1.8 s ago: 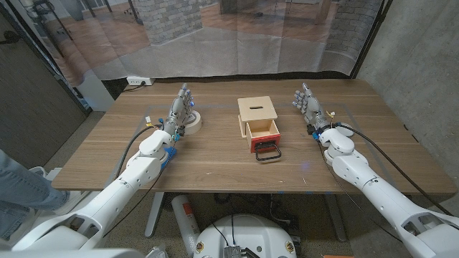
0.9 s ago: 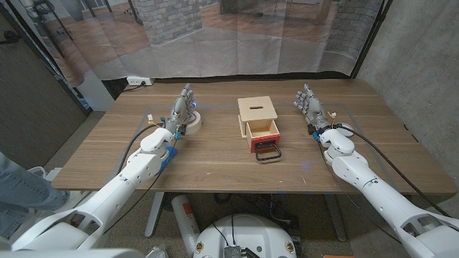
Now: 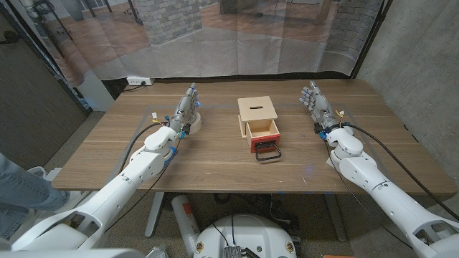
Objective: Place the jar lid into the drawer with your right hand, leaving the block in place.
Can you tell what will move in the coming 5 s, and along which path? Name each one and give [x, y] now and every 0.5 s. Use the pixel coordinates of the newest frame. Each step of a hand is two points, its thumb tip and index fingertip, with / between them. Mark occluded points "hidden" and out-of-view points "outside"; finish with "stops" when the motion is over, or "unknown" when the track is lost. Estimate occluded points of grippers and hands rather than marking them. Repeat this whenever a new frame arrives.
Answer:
right robot hand: [312, 82]/[304, 88] [313, 79]/[306, 86] [315, 78]/[309, 84] [318, 77]/[312, 82] [322, 77]/[316, 83] [326, 78]/[320, 83] [329, 79]/[325, 84] [333, 80]/[330, 85] [337, 82]/[335, 87] [341, 84]/[341, 89] [341, 86]/[344, 88]

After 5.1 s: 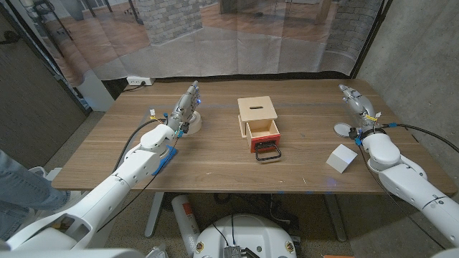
right robot hand: [341, 86]/[345, 88] [341, 87]/[347, 87] [340, 88]/[348, 86] [337, 89]/[347, 85] [334, 92]/[346, 86] [333, 93]/[346, 86] [333, 95]/[346, 87] [332, 97]/[346, 89] [331, 100]/[345, 90] [331, 103]/[346, 91] [331, 106]/[346, 93]

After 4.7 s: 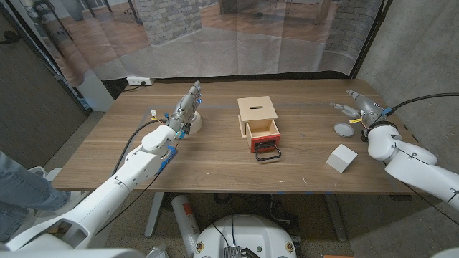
right robot hand: [331, 104]/[346, 92] [331, 108]/[345, 94] [331, 112]/[344, 96] [331, 115]/[344, 100] [329, 118]/[344, 102] [328, 120]/[344, 105] [328, 122]/[344, 107] [328, 124]/[344, 110] [328, 126]/[345, 113] [328, 128]/[345, 115] [328, 130]/[345, 117]

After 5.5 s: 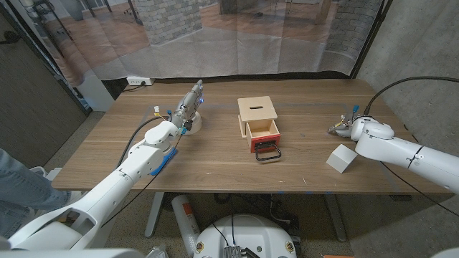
right robot hand: [328, 131]/[345, 118] [330, 131]/[345, 119] [331, 131]/[344, 121] [333, 130]/[344, 122] [334, 131]/[344, 123] [335, 131]/[344, 124] [335, 132]/[344, 124] [335, 130]/[344, 122] [337, 127]/[345, 120] [338, 124]/[345, 117] [339, 122]/[345, 114]

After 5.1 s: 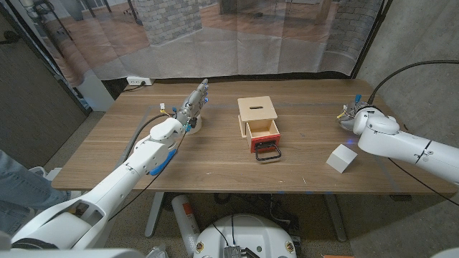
grey jar lid: [349, 122] [347, 119] [346, 117] [344, 114] [340, 110] [334, 107] [330, 105] [325, 103] [319, 101] [314, 100] [309, 98]
right robot hand: [339, 122]/[345, 114] [337, 120]/[343, 112] [336, 118]/[341, 110] [334, 115]/[338, 107] [330, 111]/[333, 103] [325, 108]/[327, 100] [320, 105]/[322, 97] [315, 105]/[316, 95] [310, 103]/[311, 94] [305, 103]/[306, 93] [299, 101]/[300, 91]

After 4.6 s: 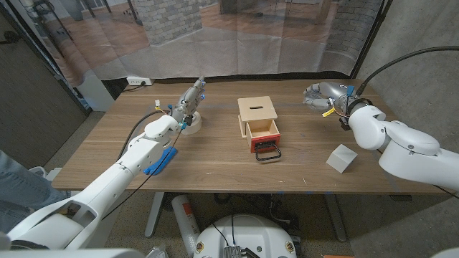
grey jar lid: [313, 100] [308, 98] [301, 98] [294, 98] [287, 99] [280, 100] [274, 103] [270, 105] [266, 108] [264, 111] [263, 115]
right robot hand: [304, 102]/[305, 92] [298, 101]/[299, 90] [292, 102]/[292, 90] [285, 102]/[284, 90] [278, 103]/[277, 91] [272, 105]/[270, 93] [266, 108]/[265, 96] [262, 110]/[260, 98] [259, 112]/[256, 101] [258, 115]/[254, 105] [257, 119]/[253, 109]

